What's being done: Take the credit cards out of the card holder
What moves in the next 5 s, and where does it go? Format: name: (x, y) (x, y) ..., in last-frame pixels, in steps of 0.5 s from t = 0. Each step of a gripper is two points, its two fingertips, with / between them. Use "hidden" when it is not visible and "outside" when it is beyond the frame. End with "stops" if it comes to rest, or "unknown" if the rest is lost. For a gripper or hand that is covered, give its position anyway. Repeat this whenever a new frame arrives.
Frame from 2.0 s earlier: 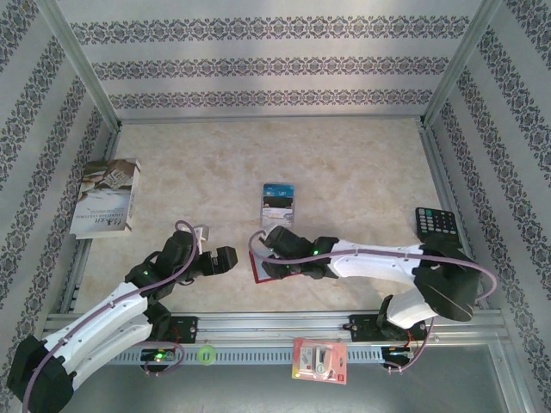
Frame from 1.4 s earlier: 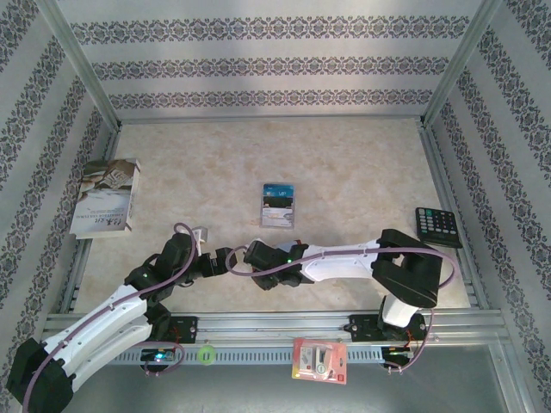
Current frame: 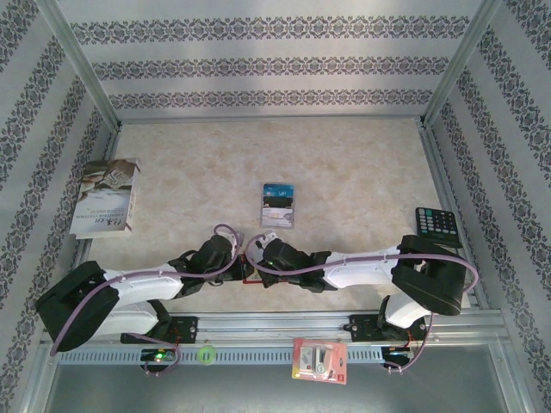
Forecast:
robot's left gripper: (255, 266)/(255, 266) (253, 266)/(254, 266) (267, 263)/(269, 263) (286, 275)/(291, 276) (257, 249)/(262, 249) (248, 264)/(251, 264) (249, 265)/(250, 265) (250, 260)/(253, 260) stops
robot's right gripper: (259, 266)/(260, 266) (263, 264)/(265, 263) (272, 257)/(284, 253) (287, 257)/(298, 254) (278, 261)/(278, 261) (273, 266)/(274, 266) (293, 271)/(293, 271) (287, 263)/(289, 262) (264, 264)/(267, 264) stops

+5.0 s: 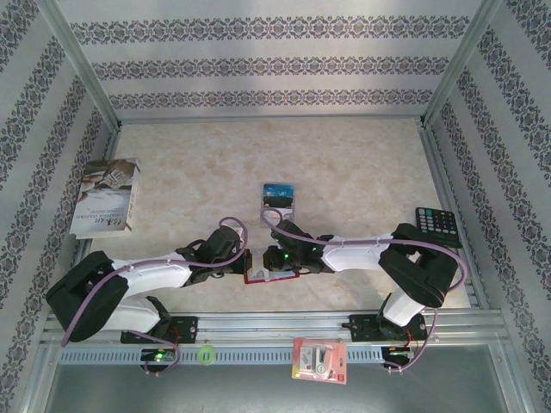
red card holder: (271, 264) (277, 265) (281, 265) (275, 265) (273, 265) (274, 265) (283, 265) stops
robot's left gripper: (250, 261)/(251, 261) (250, 261)/(251, 261) (248, 260)/(249, 261) (254, 264)/(257, 264) (256, 264)/(256, 264) (256, 264)/(256, 264) (252, 263)/(253, 263) (255, 261)/(258, 261) (256, 265)/(257, 265) (261, 262)/(262, 262) (261, 264)/(262, 264)
robot's right gripper: (266, 262)/(268, 263) (274, 261)/(274, 261) (279, 264)/(279, 264) (268, 263)/(269, 263) (268, 262)/(272, 262) (270, 262)/(270, 262) (277, 262)/(285, 262) (274, 259)/(279, 259) stops

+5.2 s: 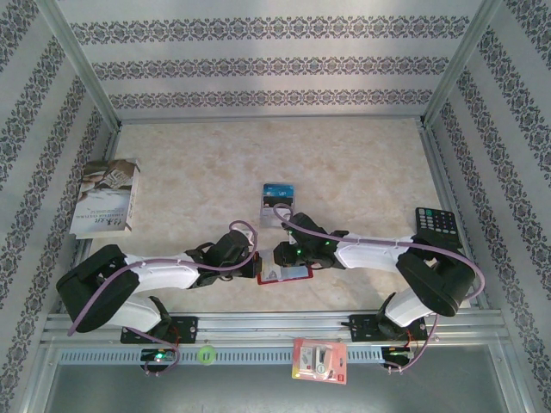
robot's right gripper: (276, 258)/(281, 258) (279, 258)/(280, 258) (278, 258)/(281, 258) (283, 257)/(283, 257) (274, 265)/(282, 265) (273, 269)/(280, 268) (270, 268)/(278, 268) (278, 266)/(286, 266) (280, 258)/(287, 257) stops

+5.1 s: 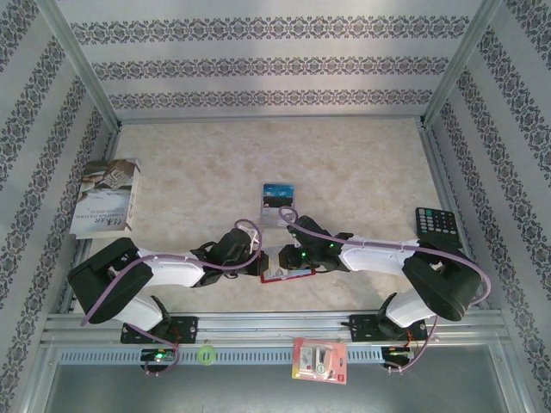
robot's left gripper: (268, 262)/(268, 262) (268, 261)/(269, 262) (267, 261)/(268, 261) (266, 260)/(266, 260) (265, 258)/(265, 258) (263, 259)/(264, 259) (242, 248)/(262, 250) (222, 256)/(245, 255) (215, 259)/(240, 255) (217, 259)/(240, 255) (214, 254)/(237, 250)
robot's right gripper: (282, 261)/(287, 261) (284, 262)/(284, 262) (291, 260)/(291, 260) (295, 258)/(295, 257) (289, 261)/(293, 260) (290, 245)/(290, 245) (281, 211)/(282, 211) (279, 202)/(280, 201) (281, 207)/(281, 207) (277, 205)/(281, 197) (268, 232)/(279, 225)

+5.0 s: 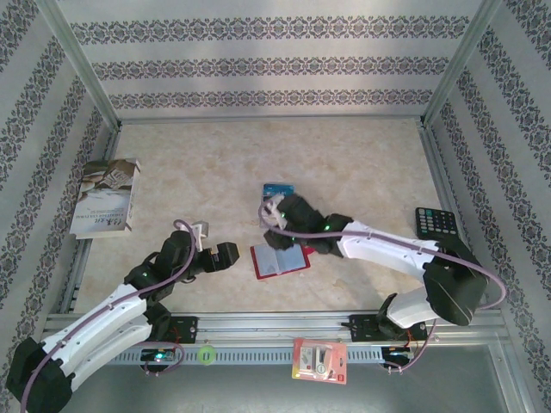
red card holder: (281, 257) (280, 258) (276, 259) (273, 261) (273, 264) (272, 265) (272, 265) (277, 266) (286, 269) stops
robot's left gripper: (214, 254)/(237, 250) (212, 258)/(235, 254) (213, 258)/(234, 254) (235, 264)/(241, 263) (254, 266)/(255, 266) (253, 266)/(253, 266) (256, 263)/(259, 263) (287, 274)/(290, 275) (264, 251)/(267, 252) (258, 270)/(260, 271) (265, 268)/(265, 268)
robot's right gripper: (269, 234)/(279, 226) (262, 270)/(271, 262) (260, 268)/(262, 266) (262, 261)/(262, 261) (263, 262)/(263, 262) (262, 263)/(262, 263) (279, 258)/(291, 259) (297, 256)/(307, 257) (284, 258)/(285, 258) (287, 266)/(288, 266) (308, 265)/(310, 265)

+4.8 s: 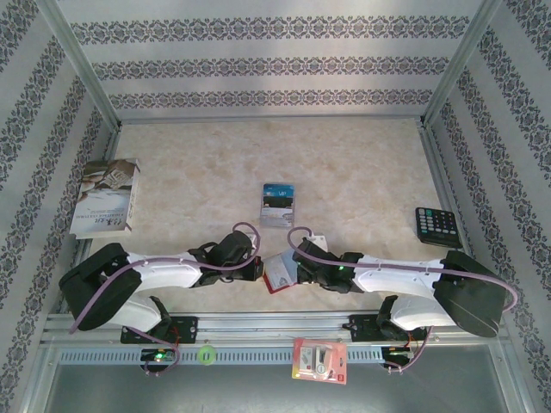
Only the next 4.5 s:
robot's left gripper: (262, 270)/(262, 270) (265, 268)/(265, 268) (253, 254)/(257, 254) (263, 272)/(272, 275) (258, 272)/(266, 274) (252, 264)/(265, 267) (251, 265)/(264, 268) (249, 266)/(262, 268) (266, 266)/(273, 268) (276, 267)/(276, 267)
robot's right gripper: (304, 267)/(304, 267) (315, 259)/(324, 260) (282, 266)/(288, 264) (281, 261)/(285, 261) (276, 265)/(282, 265) (278, 267)/(283, 267) (281, 267)/(285, 266) (286, 264)/(290, 263) (289, 257)/(293, 257) (289, 264)/(294, 264)

